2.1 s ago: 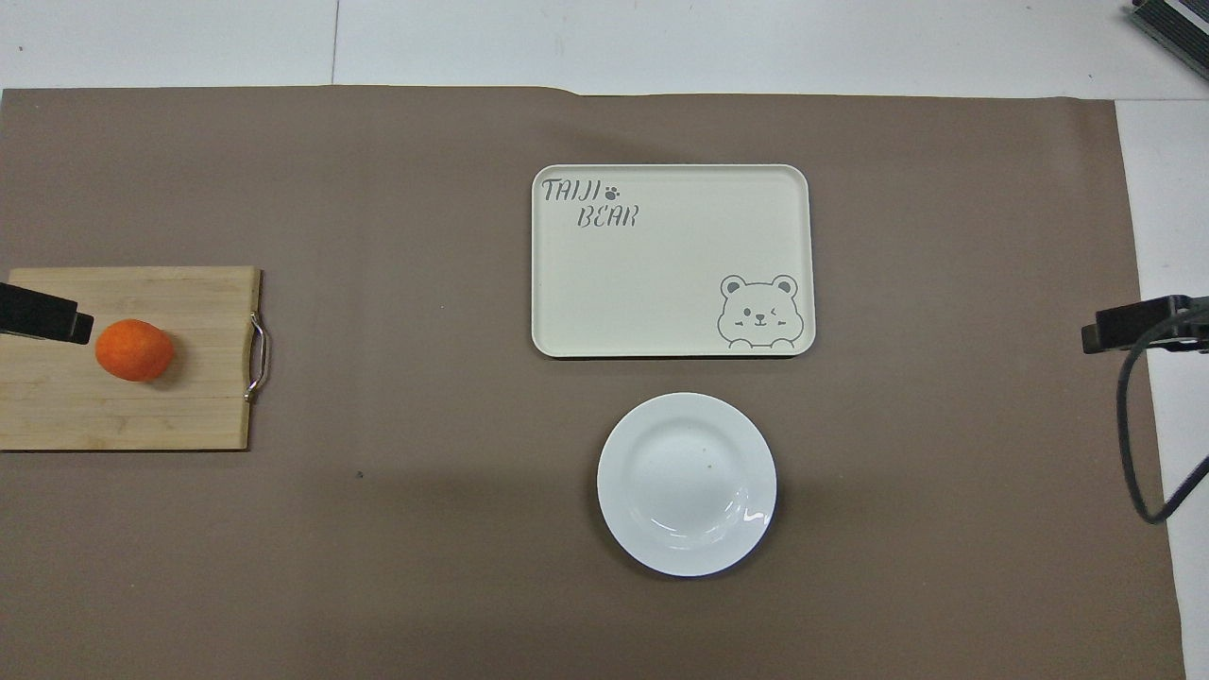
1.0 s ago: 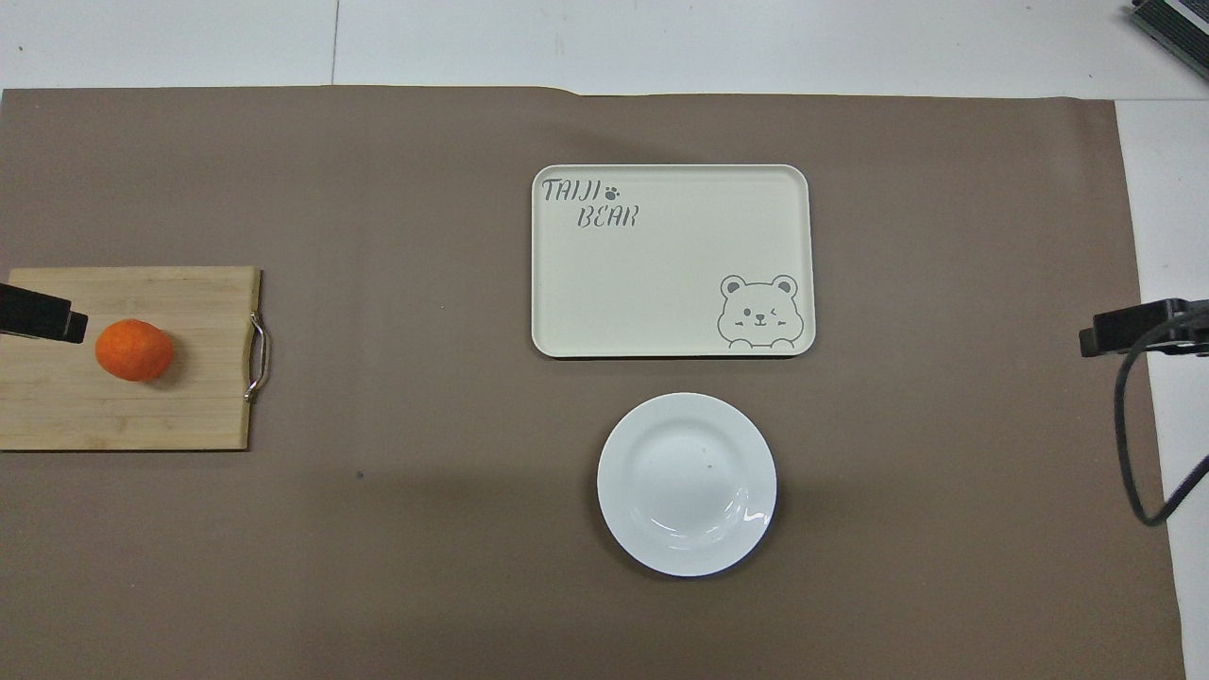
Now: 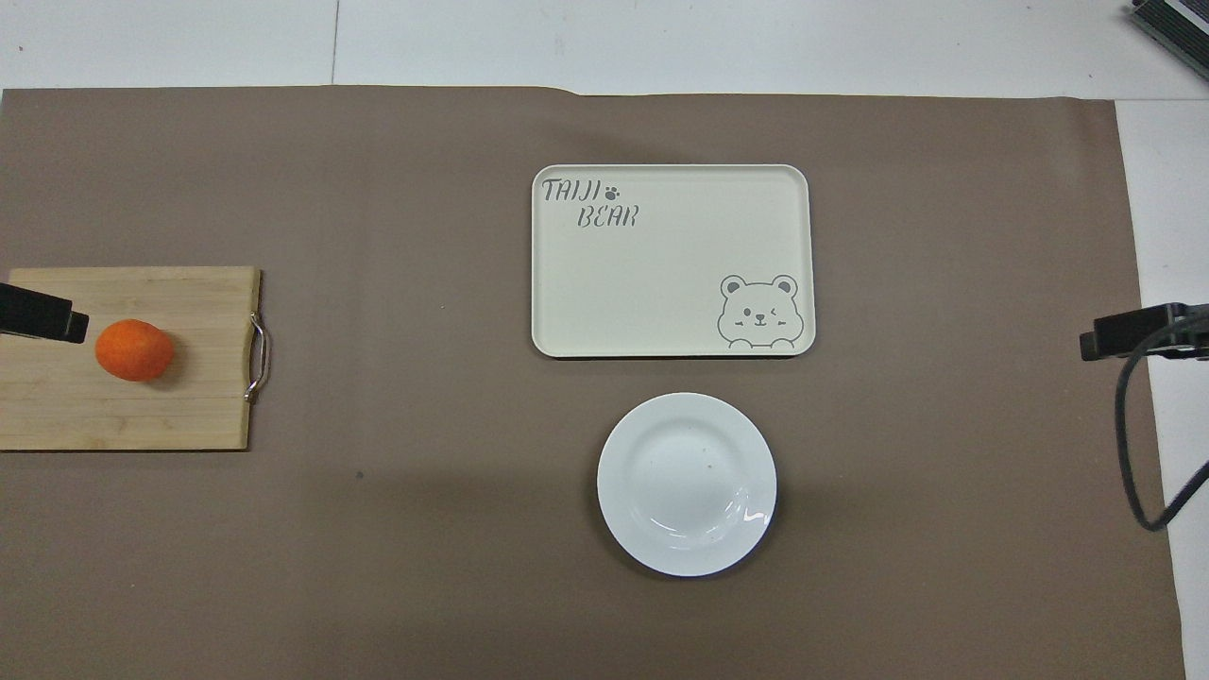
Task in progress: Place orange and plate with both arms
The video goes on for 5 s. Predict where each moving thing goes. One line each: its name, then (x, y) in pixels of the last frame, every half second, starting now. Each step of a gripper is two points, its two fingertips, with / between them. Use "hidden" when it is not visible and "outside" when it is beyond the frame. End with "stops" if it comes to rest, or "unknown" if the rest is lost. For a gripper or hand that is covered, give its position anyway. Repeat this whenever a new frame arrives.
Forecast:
orange: (134, 349) (134, 349) (134, 349) (134, 349) (134, 349) (134, 349) (134, 349) (134, 349) (147, 338) (245, 324) (325, 321)
robot's left gripper: (66, 325)/outside (78, 326)/outside (61, 303)/outside (26, 266)/outside (72, 282)/outside (132, 331)/(63, 308) (144, 341)/(81, 315) (157, 356)/(99, 332) (158, 350)/(109, 329) (249, 322)/(201, 294) (439, 343)/(387, 321)

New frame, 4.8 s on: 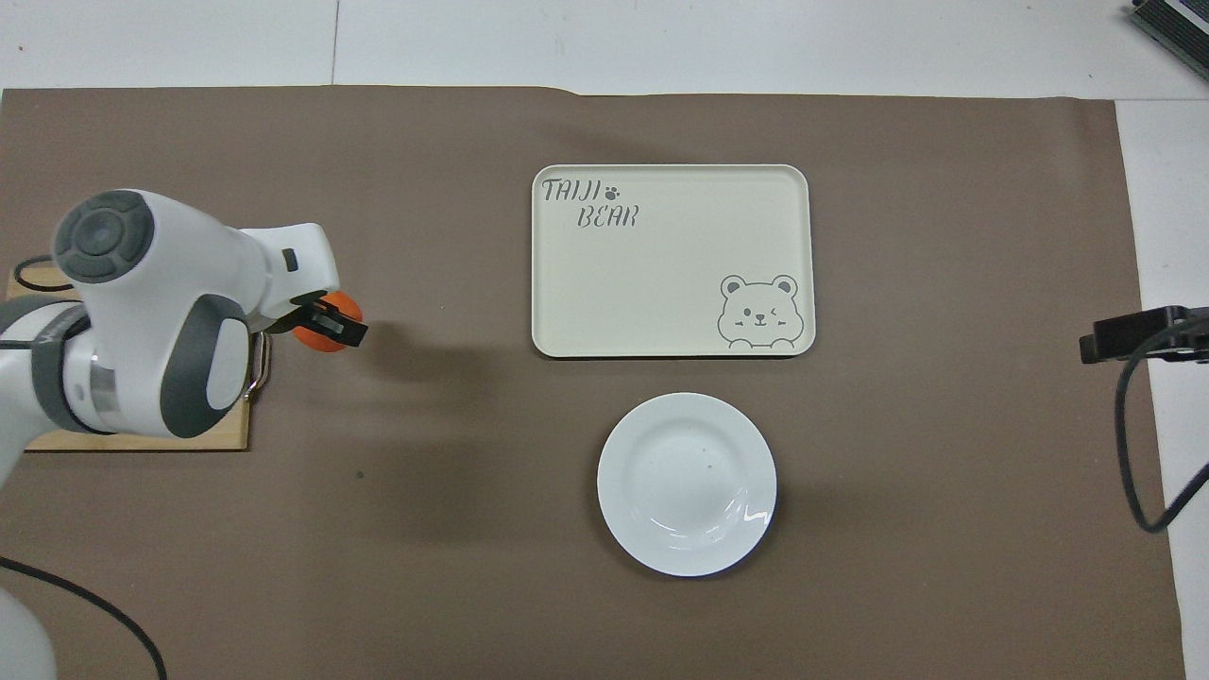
orange: (325, 321) hidden hidden (671, 467) hidden (673, 459) stops
robot's left gripper: (340, 324)/(291, 298) (529, 376)/(474, 357) (666, 448)/(609, 430) (701, 475)/(648, 456) (704, 477)/(637, 454) (657, 453)/(584, 429) (530, 388)/(454, 364) (270, 325)/(181, 292) (108, 290)/outside (96, 296)/outside (88, 310)/outside
robot's right gripper: (1198, 351)/(1091, 350) (1198, 351)/(1091, 350) (1199, 352)/(1092, 352) (1199, 353)/(1092, 352) (1197, 354)/(1091, 353) (1147, 377)/(1052, 387) (982, 388)/(913, 396) (863, 425)/(808, 435) (821, 442)/(776, 459) (776, 463)/(735, 477) (768, 481)/(727, 491)

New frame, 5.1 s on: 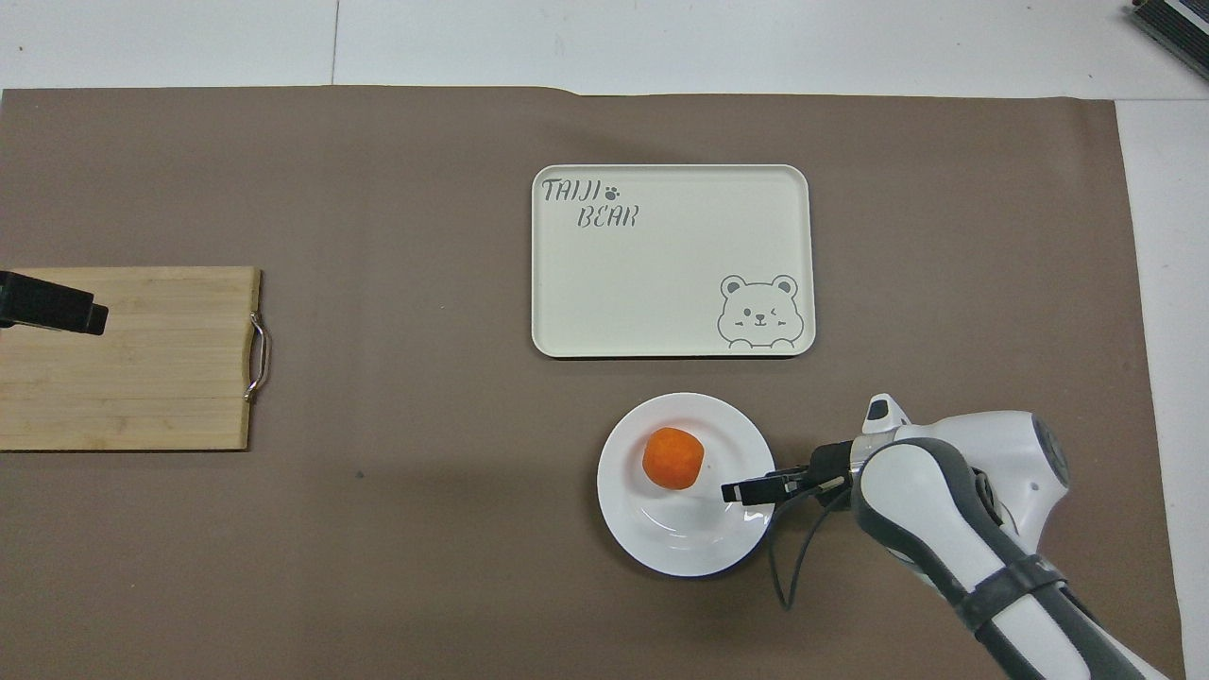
orange: (673, 459) (671, 460) (666, 476) (665, 521) (629, 454) (622, 398) (623, 312) (629, 263) (617, 245) (622, 257) (625, 254)
white plate: (686, 484) (684, 485) (677, 489) (671, 484) (664, 443) (661, 385) (664, 308) (665, 258) (657, 248) stops
robot's left gripper: (86, 315)/outside (75, 322)/outside (97, 363)/outside (108, 364)/outside (105, 354)/outside (109, 338)/outside (111, 328)/outside (121, 329)/(8, 316) (114, 328)/(0, 317) stops
robot's right gripper: (766, 481)/(726, 492) (750, 488)/(728, 494) (738, 491)/(735, 491) (734, 489)/(731, 489) (728, 461)/(724, 460) (725, 403)/(721, 402) (728, 332)/(724, 330) (725, 278)/(721, 276) (718, 272)/(714, 270) (717, 273)/(713, 271) (730, 272)/(707, 260)

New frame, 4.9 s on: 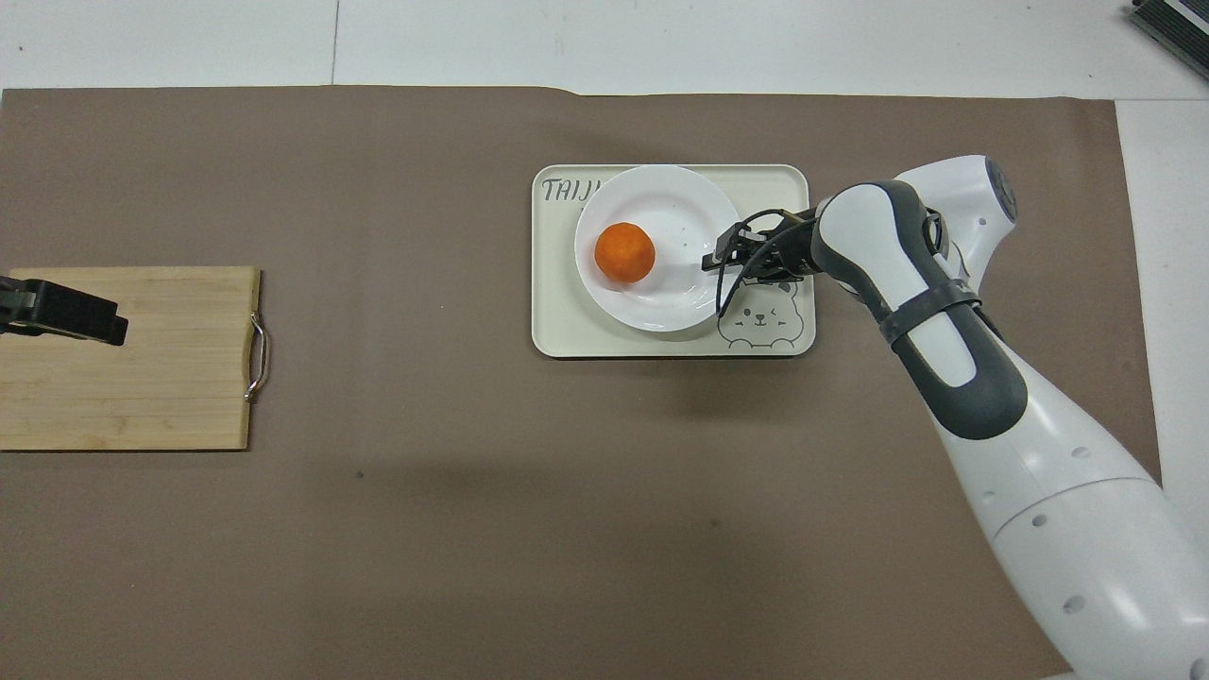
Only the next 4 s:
robot's right gripper: (723, 273)/(707, 264) (774, 261)/(726, 246) (853, 239)/(790, 236) (914, 296)/(840, 287) (974, 359)/(897, 351) (1077, 340)/(989, 337) (1172, 326)/(1068, 322) outside/(1129, 357) outside/(1123, 360)

